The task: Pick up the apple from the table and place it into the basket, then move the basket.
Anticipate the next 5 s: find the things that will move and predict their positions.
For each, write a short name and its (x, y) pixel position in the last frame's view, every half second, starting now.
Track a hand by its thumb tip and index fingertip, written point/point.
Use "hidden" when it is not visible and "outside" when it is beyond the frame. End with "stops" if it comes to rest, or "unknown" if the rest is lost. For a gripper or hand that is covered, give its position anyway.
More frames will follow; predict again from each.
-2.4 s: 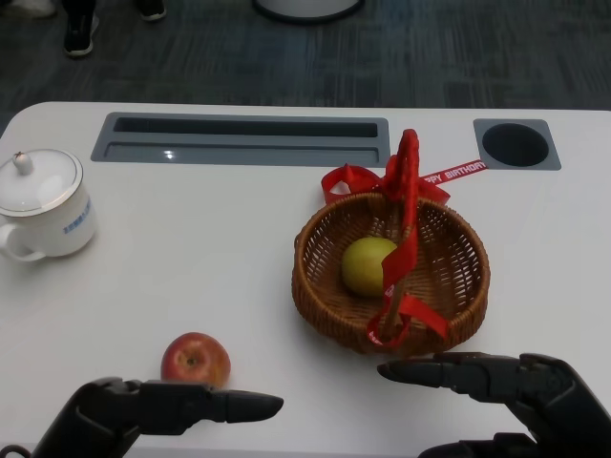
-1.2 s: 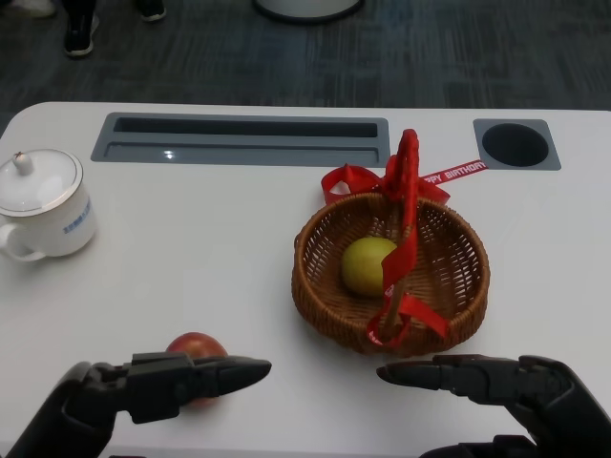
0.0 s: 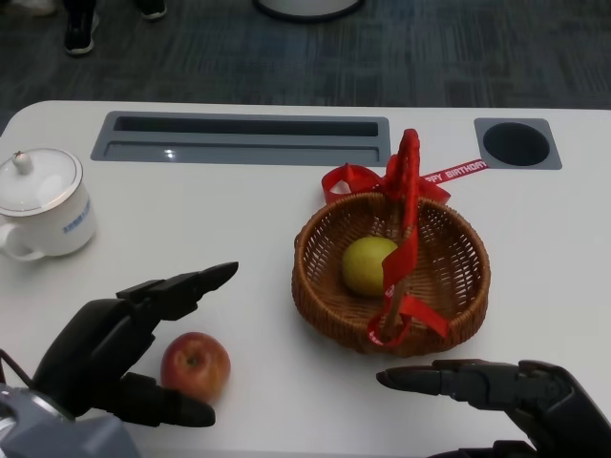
red apple: (196, 367) (194, 354) (193, 341) (205, 332) (215, 317) (252, 283) (306, 238) (336, 231) (351, 246) (361, 282) (363, 300)
left robot hand: (215, 418)/(239, 264) (213, 408)/(229, 269) (214, 400)/(224, 275) (232, 383)/(240, 271) (242, 368)/(249, 258) (280, 342)/(289, 221) (331, 298)/(345, 178) (356, 285)/(377, 178) (370, 295)/(393, 195) (364, 288)/(389, 157) (343, 290)/(368, 122)
right robot hand: (420, 456)/(376, 377) (421, 456)/(377, 377) (422, 456)/(377, 377) (422, 456)/(378, 378) (421, 456)/(377, 379) (420, 456)/(376, 380) (419, 456)/(373, 386) (418, 456)/(372, 393) (420, 456)/(374, 395) (420, 456)/(375, 396) (424, 456)/(379, 393)

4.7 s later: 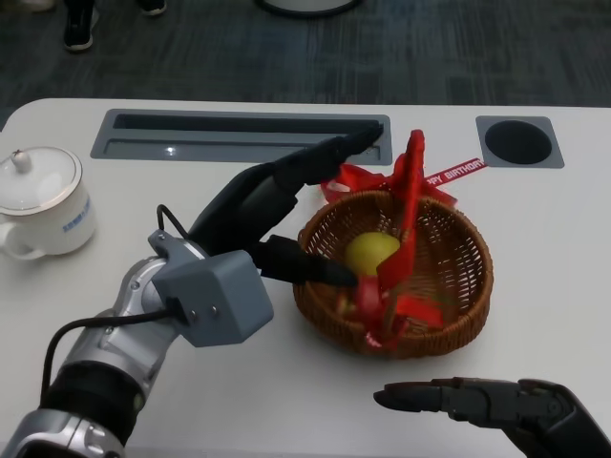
red apple: (364, 301) (363, 300) (363, 300) (363, 300) (363, 300) (363, 300) (363, 300) (379, 284) (395, 269) (381, 259) (405, 226)
wicker basket with red ribbon: (392, 263) (392, 263) (392, 263) (392, 263) (392, 263) (392, 263) (392, 263) (405, 253) (417, 242) (407, 236) (434, 214)
yellow-green pear: (373, 260) (372, 260) (372, 260) (372, 260) (372, 260) (372, 260) (372, 260) (384, 250) (395, 240) (430, 250) (461, 229)
left robot hand: (357, 281)/(383, 127) (334, 296)/(358, 119) (297, 350)/(327, 204) (251, 387)/(281, 265) (250, 394)/(279, 275) (250, 400)/(278, 286) (249, 406)/(277, 296) (253, 407)/(281, 298) (256, 408)/(284, 300) stops
right robot hand: (420, 456)/(374, 396) (427, 456)/(382, 390) (437, 448)/(399, 362) (465, 420)/(428, 325) (466, 390)/(428, 295) (466, 361)/(428, 266) (467, 331)/(429, 236) (473, 338)/(439, 263) (479, 344)/(449, 291) (478, 330)/(442, 284) (512, 300)/(471, 256)

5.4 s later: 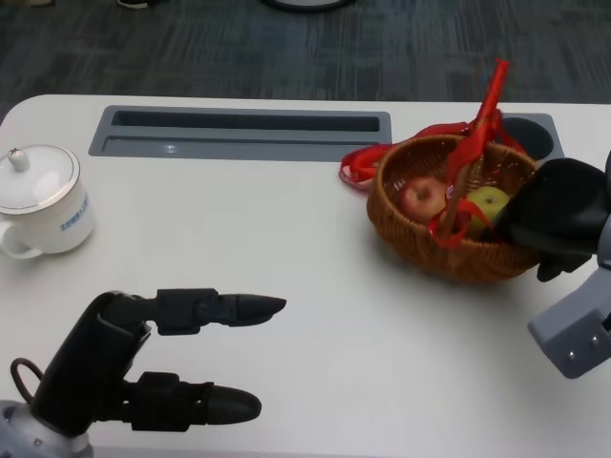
red apple: (424, 200) (481, 181) (522, 164) (500, 158) (496, 150) (482, 159) (493, 158) stops
wicker basket with red ribbon: (455, 197) (503, 174) (538, 154) (519, 148) (516, 150) (509, 160) stops
yellow-green pear: (486, 213) (536, 198) (571, 185) (549, 179) (530, 185) (514, 196) stops
left robot hand: (261, 407)/(286, 302) (257, 424)/(281, 319) (256, 437)/(278, 333) (259, 439)/(281, 338) (265, 431)/(289, 333) (265, 430)/(290, 331) (262, 420)/(287, 324) (252, 400)/(276, 305) (243, 389)/(267, 296) (237, 382)/(261, 286) (236, 380)/(260, 282)
right robot hand: (538, 277)/(495, 234) (563, 256)/(526, 210) (579, 236)/(548, 187) (563, 225)/(530, 170) (543, 218)/(507, 121) (542, 227)/(474, 115) (548, 245)/(472, 122) (526, 303)/(465, 186) (511, 355)/(452, 216) (442, 365)/(393, 233) (405, 365)/(366, 251)

